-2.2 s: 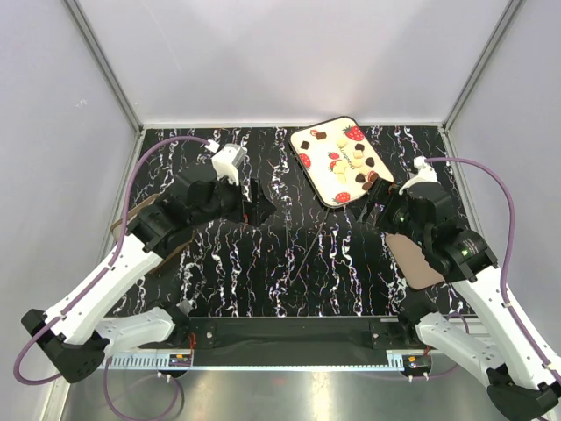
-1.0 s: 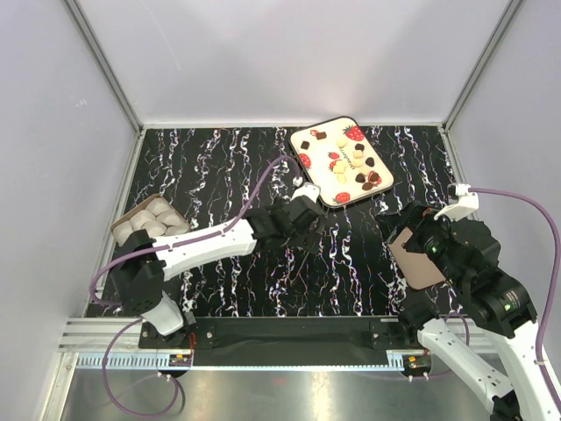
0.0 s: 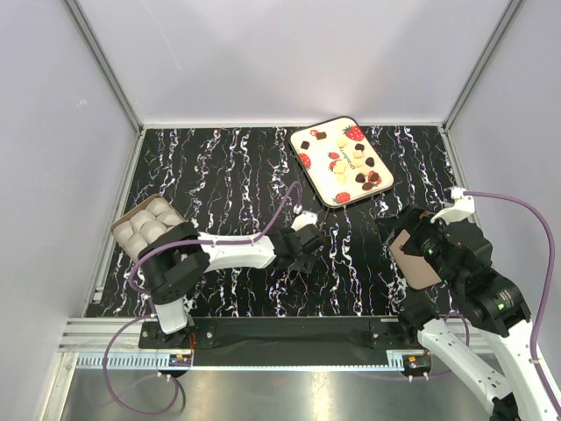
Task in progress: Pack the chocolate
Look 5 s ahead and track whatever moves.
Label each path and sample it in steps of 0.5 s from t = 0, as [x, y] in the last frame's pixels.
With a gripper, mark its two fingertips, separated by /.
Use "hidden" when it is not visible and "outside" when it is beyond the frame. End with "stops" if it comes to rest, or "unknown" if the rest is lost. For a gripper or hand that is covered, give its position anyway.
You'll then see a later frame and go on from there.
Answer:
thin metal tongs: [310, 246] [309, 246] [305, 246] [299, 233] [309, 213] [331, 195] [333, 196] [333, 200] [331, 203] [330, 201] [319, 187]
robot's left gripper: [285, 256]/[305, 263] [287, 253]/[308, 259] [290, 252]/[303, 255] [283, 234]/[295, 237] [287, 219]/[298, 223] [317, 191]/[326, 196] [318, 190]/[328, 195] [319, 198]/[328, 203] [318, 201]/[325, 205] [317, 200]/[324, 204] [315, 196]/[322, 199]

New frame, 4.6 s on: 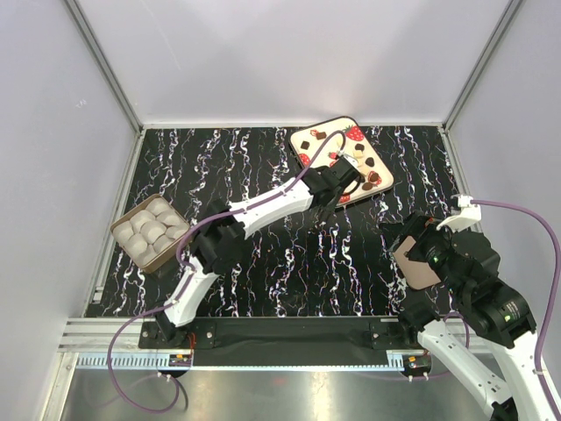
thin metal tongs: [330, 200] [317, 185] [272, 175] [192, 193] [164, 212] [165, 217] [167, 217] [164, 201] [240, 177] [298, 183] [321, 191]
robot's left gripper: [318, 199]/[325, 203] [313, 196]/[320, 199] [264, 174]/[272, 176] [170, 206]/[179, 204] [151, 222]/[159, 219] [154, 226]/[163, 224] [156, 224]/[167, 221] [150, 212]/[161, 208] [231, 181]/[243, 182] [294, 190]/[305, 195] [312, 192]/[324, 197]
robot's right gripper: [382, 223]/[410, 229] [381, 224]/[410, 229] [379, 224]/[407, 229] [370, 229]/[396, 231] [368, 230]/[395, 231] [369, 230]/[395, 231] [369, 230]/[396, 231] [370, 231]/[397, 232] [371, 230]/[398, 233] stops

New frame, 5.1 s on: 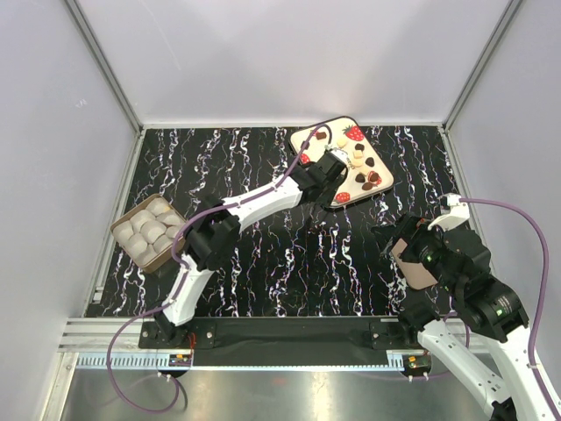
thin metal tongs: [323, 194] [323, 194] [323, 193] [320, 185] [271, 171] [156, 214] [152, 223] [154, 224] [157, 224] [154, 212] [200, 177]
robot's left gripper: [312, 193]/[325, 198] [314, 191]/[325, 196] [314, 193]/[324, 197] [309, 185]/[317, 189] [258, 175]/[267, 176] [144, 216]/[154, 211] [139, 238]/[148, 234] [145, 239]/[154, 235] [145, 239]/[155, 235] [137, 229]/[152, 223] [185, 184]/[199, 182]
robot's right gripper: [373, 227]/[401, 232] [374, 227]/[401, 232] [376, 228]/[403, 233] [377, 228]/[404, 233] [373, 230]/[399, 234] [363, 232]/[388, 234] [358, 232]/[382, 232] [357, 232]/[381, 232] [356, 230]/[380, 230] stops

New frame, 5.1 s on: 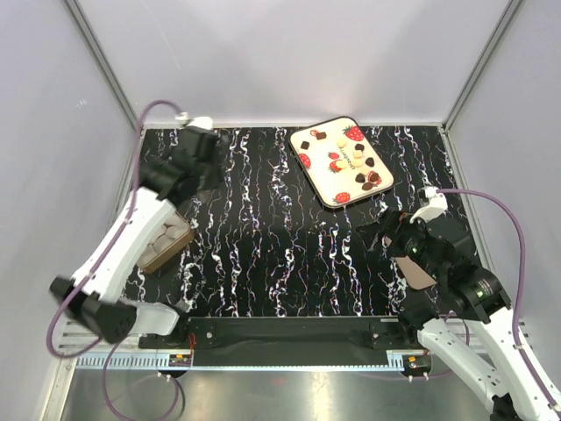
thin metal tongs: [208, 171] [292, 173] [315, 181] [325, 187] [326, 188] [325, 188] [323, 187] [274, 191] [208, 199] [146, 208] [146, 218]
robot's left gripper: [202, 178]/[217, 178] [278, 177]/[292, 182] [303, 181]/[315, 187] [308, 182]/[321, 188] [313, 183]/[324, 189] [314, 186]/[322, 190] [312, 187]/[319, 191] [307, 177]/[313, 180] [232, 176]/[240, 176] [130, 220]/[138, 215] [128, 239]/[135, 234]
robot's right gripper: [358, 227]/[385, 229] [365, 225]/[392, 229] [363, 224]/[390, 229] [365, 225]/[392, 230] [364, 224]/[392, 229] [365, 224]/[392, 229] [365, 223]/[392, 227] [365, 222]/[392, 227] [358, 226]/[384, 228] [350, 233]/[373, 233] [351, 238]/[374, 237]

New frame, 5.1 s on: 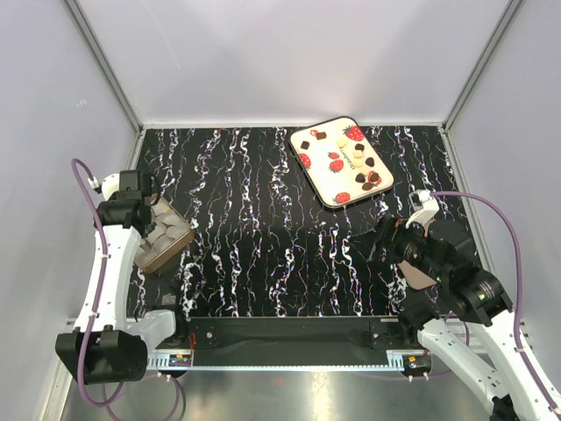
thin metal tongs: [146, 219] [147, 219] [148, 219] [195, 199] [251, 176] [292, 161] [297, 167] [298, 171] [301, 173] [305, 173] [307, 170]
robot's left gripper: [129, 238]/[136, 234] [130, 240]/[138, 235] [128, 241]/[138, 235] [141, 202]/[152, 196] [243, 169]/[256, 170] [282, 162]/[292, 166] [285, 162]/[296, 166] [285, 167]/[295, 172] [289, 169]/[297, 173] [292, 173]/[299, 177] [296, 170]/[303, 173]
robot's right gripper: [351, 238]/[374, 237] [351, 237]/[375, 236] [352, 237]/[376, 236] [354, 235]/[379, 235] [359, 232]/[385, 236] [360, 220]/[387, 225] [357, 218]/[385, 223] [359, 218]/[387, 222] [361, 218]/[390, 221] [363, 218]/[392, 221] [367, 219]/[395, 222]

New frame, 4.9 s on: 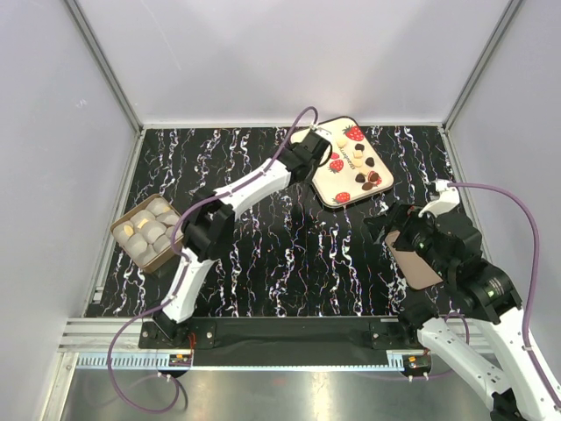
thin metal tongs: [308, 170] [300, 166] [300, 163] [308, 168] [314, 178] [315, 180] [315, 183] [314, 185] [314, 183] [314, 180] [310, 172]
robot's left gripper: [296, 172]/[303, 175] [288, 173]/[294, 176] [287, 170]/[296, 173] [293, 165]/[304, 170] [293, 176]/[302, 181] [297, 178]/[304, 183] [296, 181]/[304, 185] [296, 185]/[303, 190] [297, 186]/[302, 190] [297, 184]/[303, 187] [292, 177]/[297, 179]

